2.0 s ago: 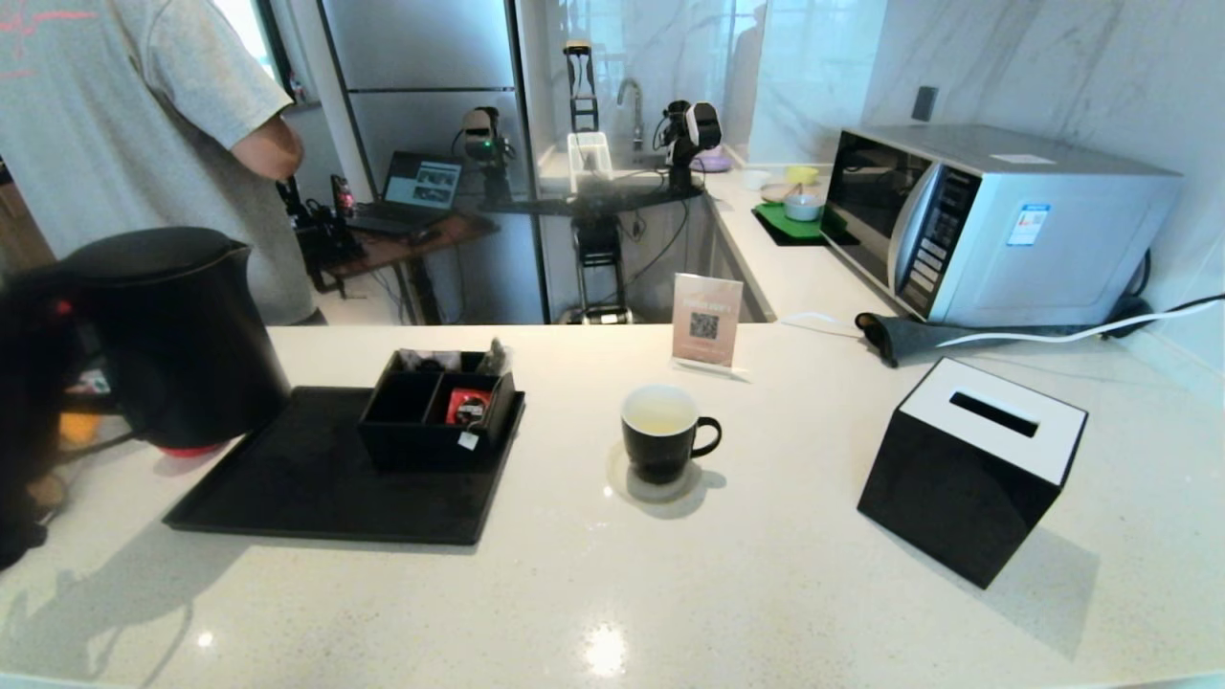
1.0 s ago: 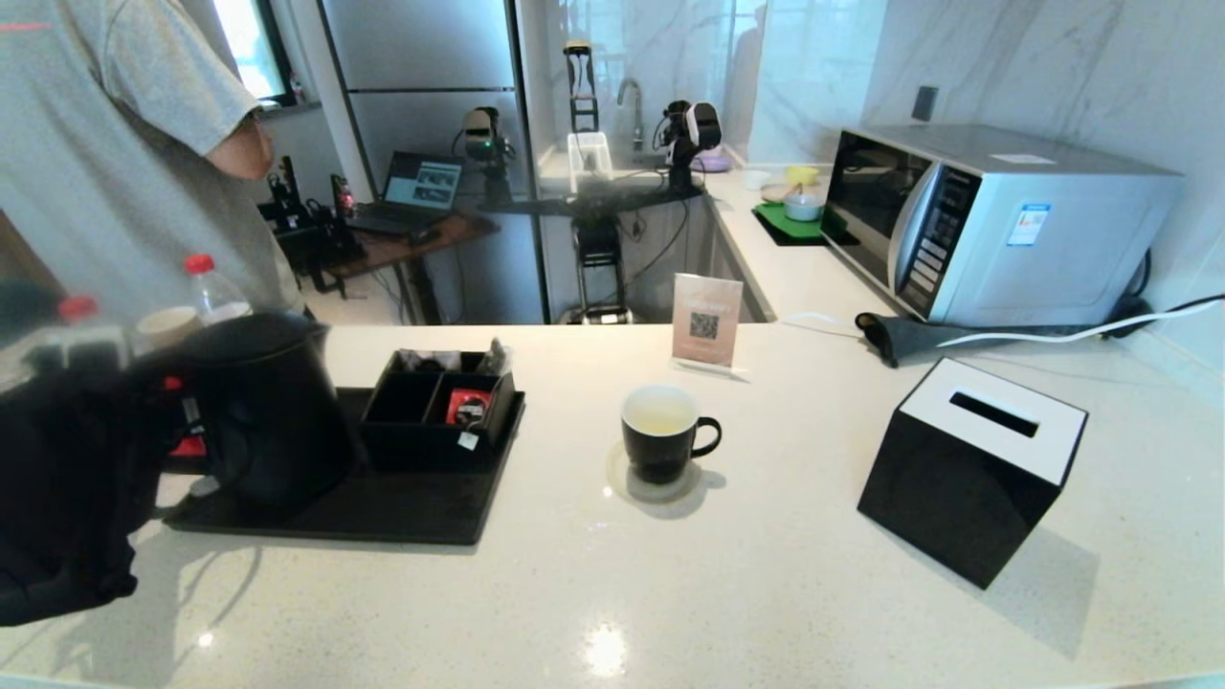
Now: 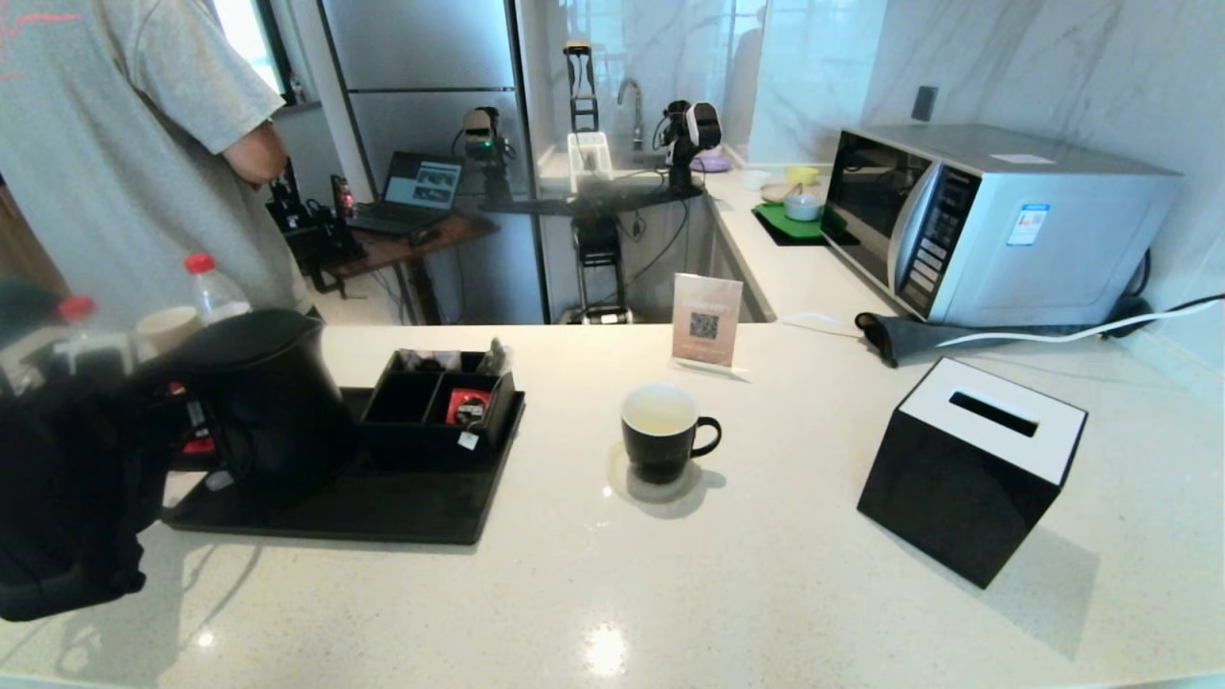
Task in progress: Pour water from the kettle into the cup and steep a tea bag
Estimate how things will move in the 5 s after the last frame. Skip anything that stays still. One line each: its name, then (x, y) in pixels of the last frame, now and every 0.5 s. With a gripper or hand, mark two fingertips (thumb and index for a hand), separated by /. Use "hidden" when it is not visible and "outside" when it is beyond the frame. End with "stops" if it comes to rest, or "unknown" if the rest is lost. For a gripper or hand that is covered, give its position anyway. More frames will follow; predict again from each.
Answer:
robot's left gripper: (133, 391)/(159, 385) (127, 396)/(162, 387) (102, 406)/(186, 385) (93, 417)/(197, 393) (68, 441)/(188, 413) (24, 472)/(165, 438) (53, 462)/(134, 446) (156, 428)/(160, 427) (203, 418)/(206, 418) (269, 366)/(272, 366) (301, 308)/(304, 308)

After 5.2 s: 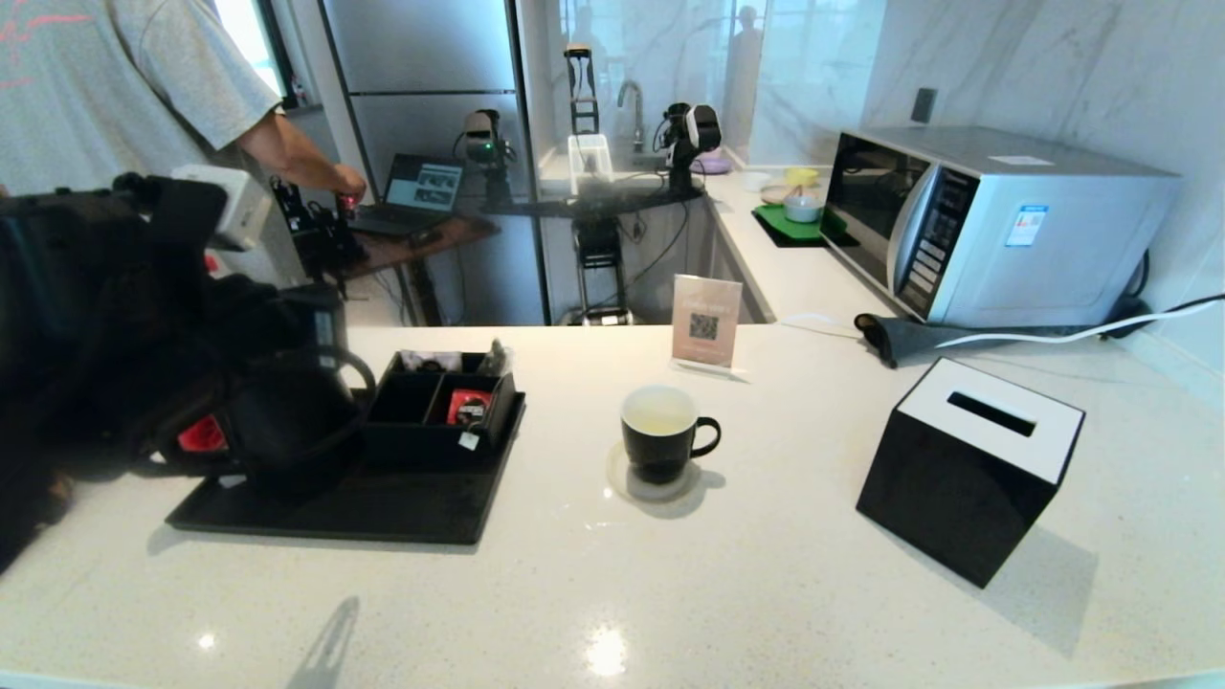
human hand on the right: (350, 186)/(362, 195) (349, 186)/(361, 195) outside outside (270, 161)/(285, 180) (234, 162)/(251, 185) (198, 166)/(216, 191) (187, 171)/(204, 195) (185, 175)/(200, 198) (184, 178)/(197, 201) outside
robot's left gripper: (326, 289)/(329, 289) (387, 306)/(390, 307) (419, 310)/(464, 318) (430, 317)/(496, 326) (440, 314)/(512, 322) (447, 317)/(519, 325) (445, 326)/(518, 334) (441, 331)/(513, 338) (456, 332)/(499, 336) (473, 329)/(477, 330) (469, 314)/(472, 315)

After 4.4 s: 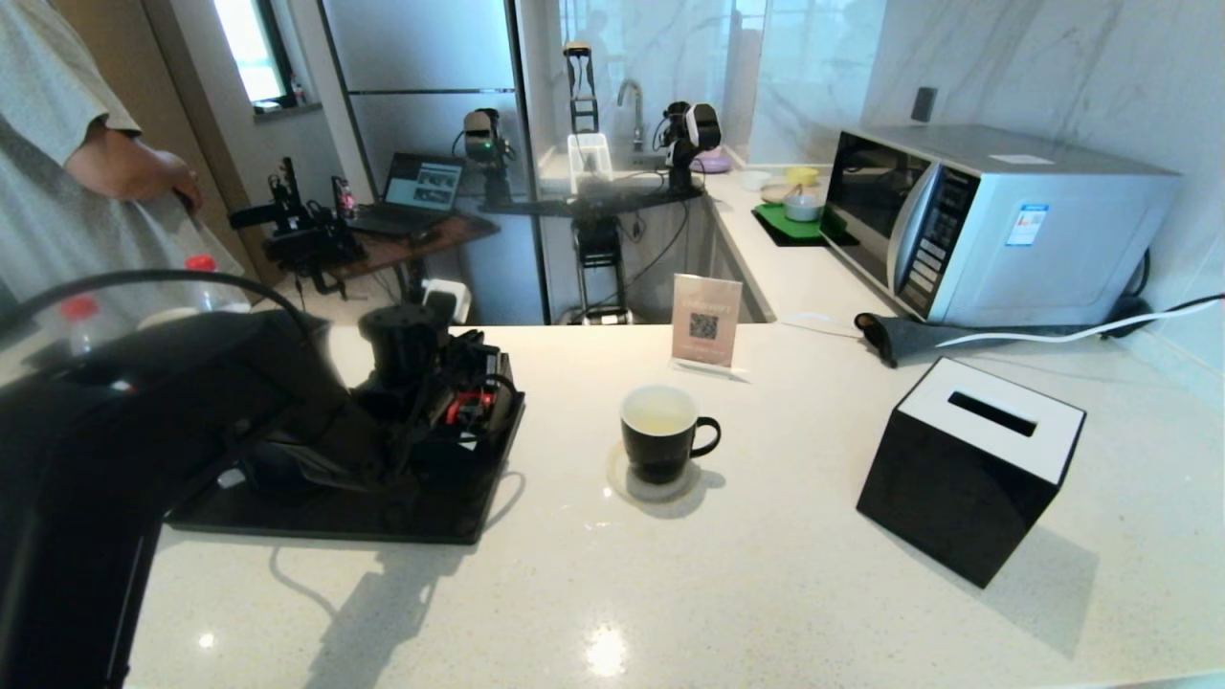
tea bag with string and tag: (492, 360) (484, 345) (477, 331) (451, 298) (433, 280) (419, 269) (406, 258) (410, 271) (417, 291) (423, 287) (435, 289)
robot's left gripper: (474, 331)/(477, 331) (471, 319)/(474, 319) (462, 299)/(465, 299) (441, 280)/(444, 281) (413, 235)/(418, 235) (379, 209)/(383, 210) (388, 215)/(393, 215) (402, 230)/(407, 231) (410, 246)/(415, 247) (417, 240)/(422, 241) (430, 239)/(434, 240)
robot's right gripper: outside outside outside outside outside outside outside outside outside outside (1222, 523)/(1223, 521)

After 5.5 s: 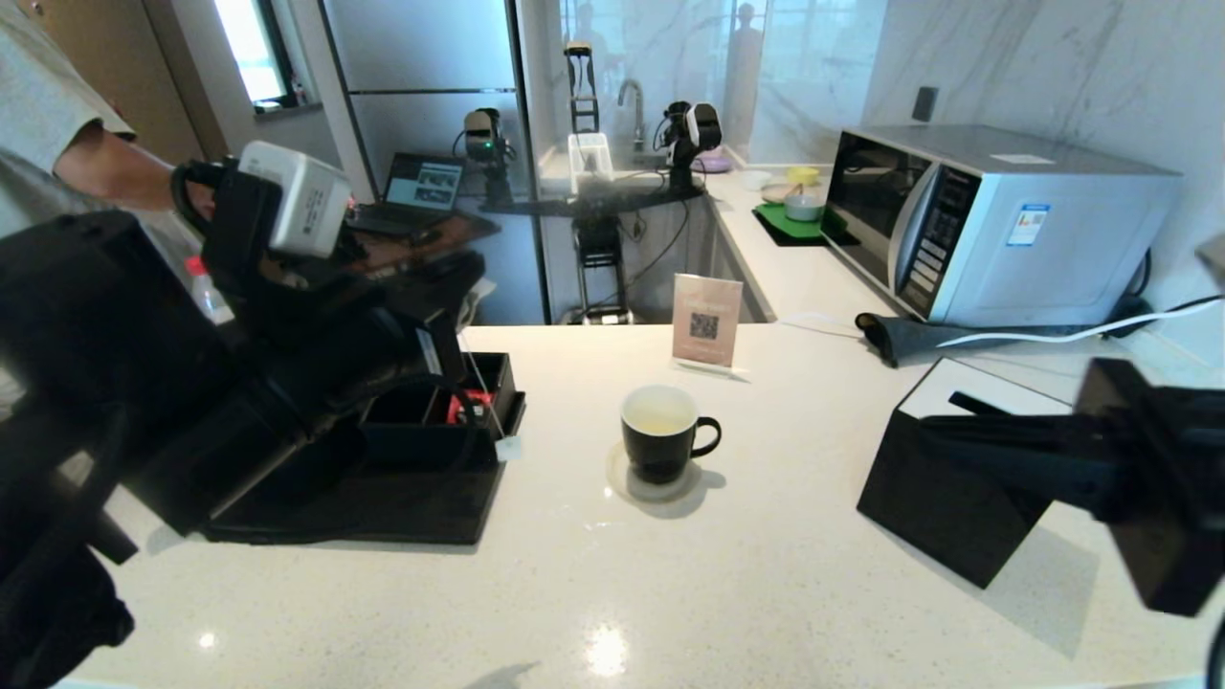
tea bag with string and tag: (471, 300) (484, 298) (502, 297) (508, 293) (519, 297) (521, 298) (523, 300) (525, 301) (529, 379) (552, 472) (579, 483)
robot's left gripper: (469, 254)/(474, 255) (484, 254)/(489, 255) (505, 247)/(509, 249) (511, 242)/(516, 243) (524, 245)/(529, 246) (527, 247)/(532, 248) (528, 248)/(533, 250) (528, 248)/(533, 249) (531, 250)/(539, 254) (504, 251)/(579, 280) (486, 279)/(584, 321)
robot's right gripper: (898, 438)/(898, 436) (635, 399)/(636, 397) (541, 420)/(548, 408) (490, 449)/(537, 380) (466, 494)/(526, 401) (460, 518)/(524, 416) (474, 500)/(514, 436) (494, 468)/(495, 466) (494, 466)/(496, 464) (503, 425)/(504, 423) (527, 362)/(528, 361)

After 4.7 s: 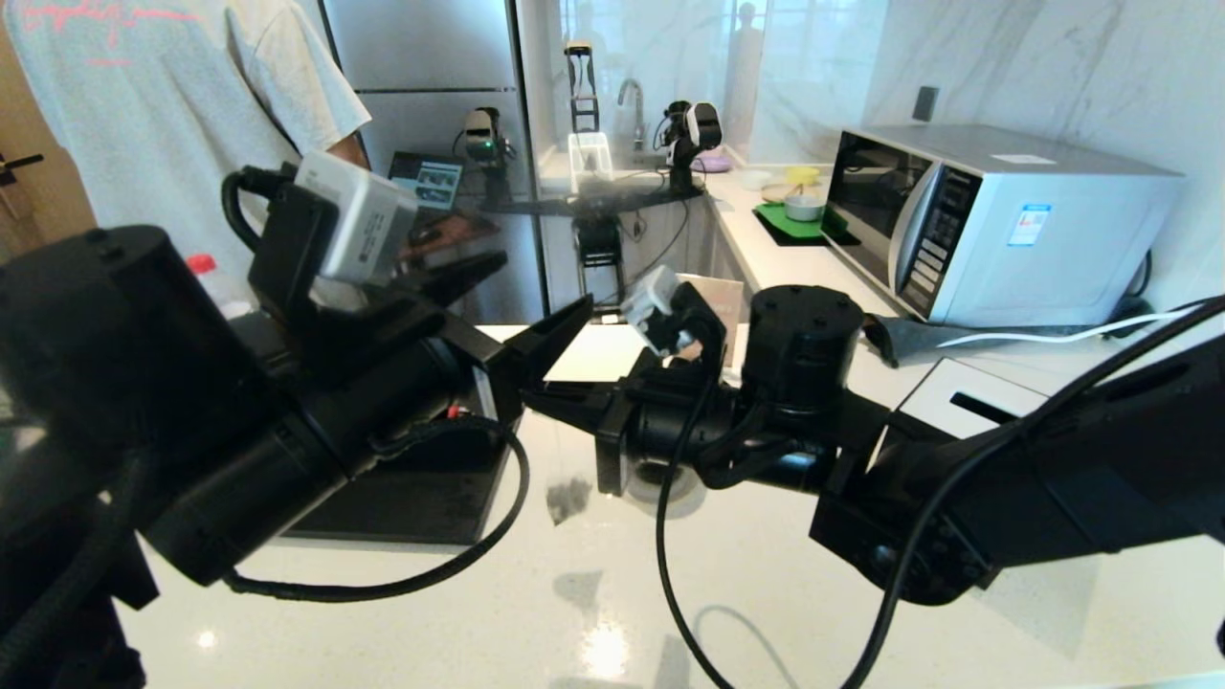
tea bag with string and tag: (569, 500) (591, 464) (627, 409) (659, 365) (673, 363) (657, 361) (657, 356) (663, 368) (659, 402) (657, 424) (660, 428)
human hand on the right: outside outside outside outside outside (364, 126)/(378, 133) (393, 121)/(410, 125) (417, 122)/(436, 126) (427, 125)/(446, 130) stops
robot's left gripper: (497, 255)/(587, 291) (459, 317)/(561, 360) (362, 394)/(468, 434) (196, 457)/(326, 477) (71, 528)/(224, 523) (3, 639)/(167, 634) outside outside stops
robot's right gripper: (511, 395)/(513, 393) (547, 330)/(548, 329) (603, 290)/(604, 289) (637, 252)/(638, 251) (637, 241)/(638, 240) (635, 236)/(637, 235) (633, 241)/(635, 240) (632, 252)/(634, 251) (633, 288)/(634, 287) (636, 323)/(637, 322) (635, 354)/(636, 353)

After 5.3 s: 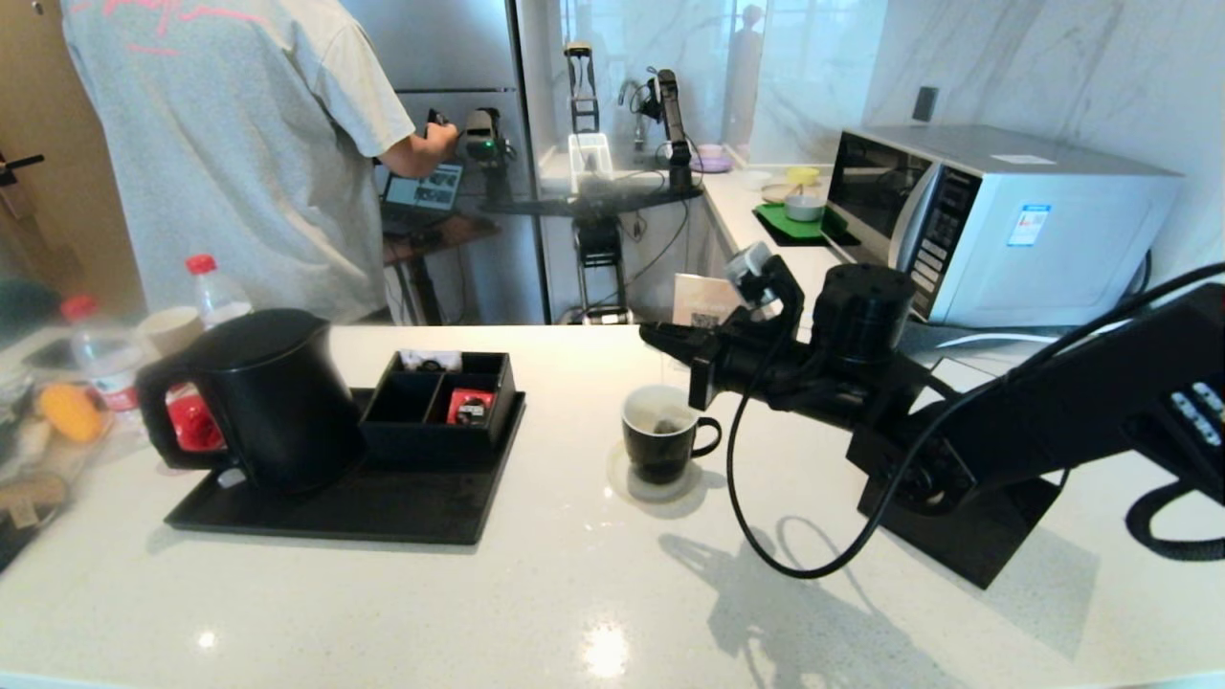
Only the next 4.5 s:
human hand on the right: (436, 126)/(457, 130) (436, 126)/(457, 131) (436, 127)/(457, 132) (430, 124)/(451, 127) (417, 114)/(435, 113) (401, 117)/(417, 109) (393, 132)/(407, 124) (405, 138)/(420, 131) (417, 145)/(436, 138) (435, 149)/(454, 144)
robot's right gripper: (630, 329)/(631, 328) (630, 289)/(632, 288) (640, 356)/(641, 355) (638, 344)/(639, 343) (638, 284)/(639, 283) (646, 272)/(647, 271) (648, 282)/(649, 281) (646, 329)/(648, 328) (652, 376)/(654, 375) (651, 356)/(653, 356)

